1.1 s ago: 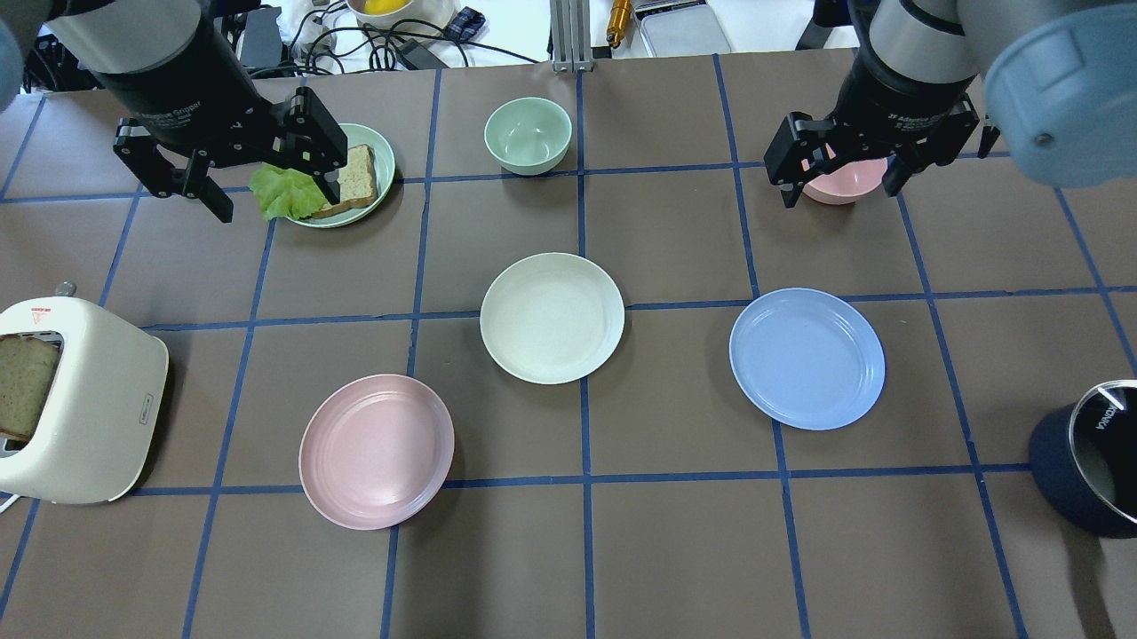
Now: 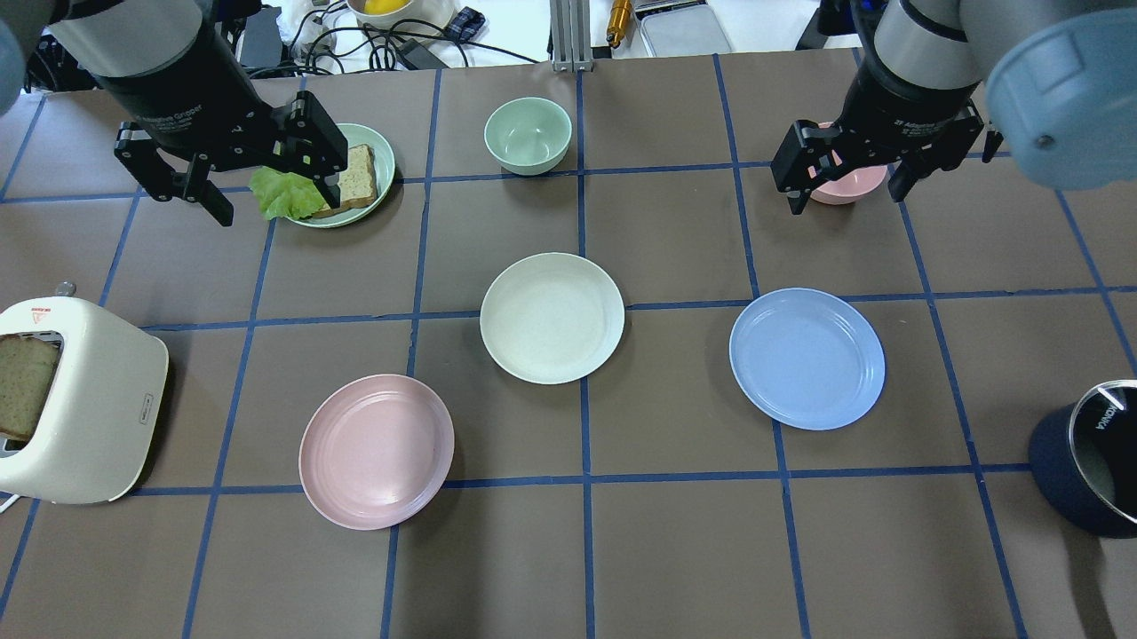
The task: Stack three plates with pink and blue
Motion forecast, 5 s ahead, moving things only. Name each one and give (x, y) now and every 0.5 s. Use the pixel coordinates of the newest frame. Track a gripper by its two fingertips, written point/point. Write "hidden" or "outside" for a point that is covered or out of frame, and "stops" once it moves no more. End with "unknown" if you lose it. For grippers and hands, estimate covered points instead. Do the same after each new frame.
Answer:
pink plate: (377, 451) (377, 451) (377, 451) (377, 451) (377, 451) (377, 452) (378, 453) (388, 424) (417, 347) (467, 298) (503, 305)
blue plate: (807, 359) (807, 359) (807, 359) (807, 359) (803, 359) (801, 350) (799, 334) (818, 298) (826, 285) stops
robot's left gripper: (234, 218)/(332, 201) (234, 220)/(332, 205) (247, 239)/(341, 226) (312, 331)/(393, 315) (382, 407)/(447, 391) (415, 433)/(471, 418) (439, 438)/(464, 431) (454, 405)/(458, 404) (479, 302)/(483, 302) (555, 248)/(558, 248) (601, 273)/(603, 272)
robot's right gripper: (801, 220)/(892, 211) (824, 290)/(902, 287) (857, 345)/(925, 351) (845, 347)/(906, 355) (849, 346)/(880, 350) (860, 342)/(872, 344) (869, 336)/(871, 337) (892, 297)/(895, 298) (902, 283)/(904, 283) stops

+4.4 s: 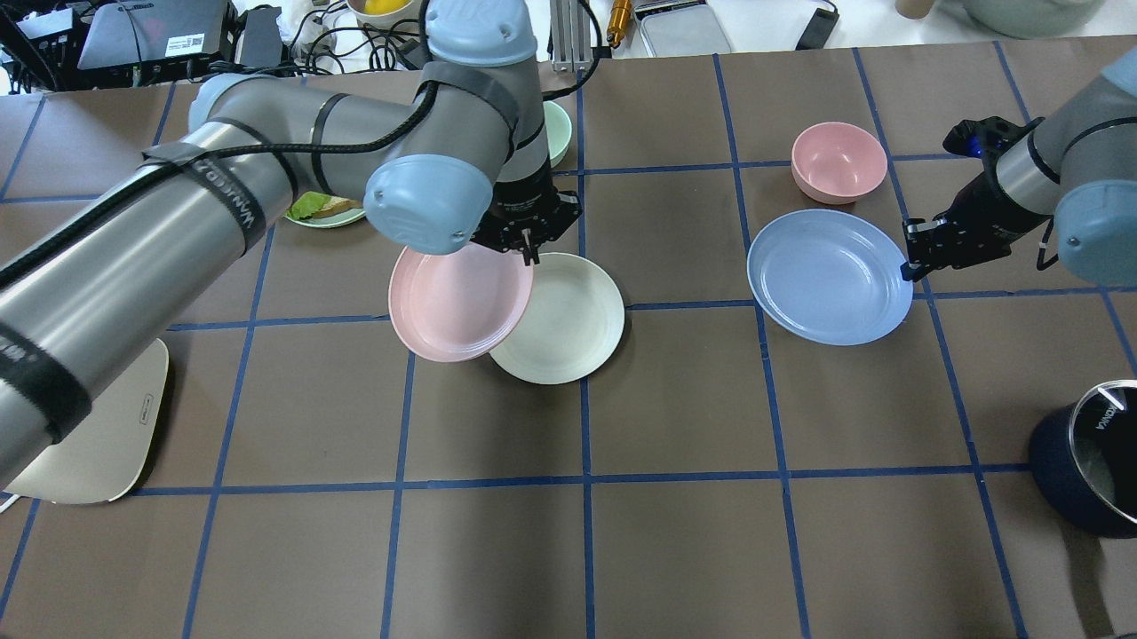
pink plate: (460, 296) (496, 304) (532, 311) (549, 314) (549, 314) (549, 314) (549, 314) (549, 314) (549, 314) hidden hidden
blue plate: (830, 277) (828, 276) (825, 275) (811, 272) (733, 271) (636, 275) (599, 280) (573, 296) (565, 307) (556, 310) (551, 312)
robot's left gripper: (539, 252)/(542, 251) (596, 269)/(600, 268) (594, 280)/(618, 277) (534, 233)/(600, 225) (429, 191)/(504, 182) (368, 169)/(451, 156) (334, 201)/(424, 191) (296, 250)/(387, 245) (284, 251)/(376, 247) (281, 252)/(373, 249) (284, 239)/(375, 235)
robot's right gripper: (905, 275)/(907, 276) (904, 276)/(906, 277) (904, 276)/(906, 276) (888, 273)/(891, 274) (816, 276)/(818, 277) (715, 283)/(717, 283) (662, 298)/(665, 299) (645, 310)/(647, 310) (632, 310)/(642, 313) (653, 224)/(719, 237) (768, 151)/(855, 151)

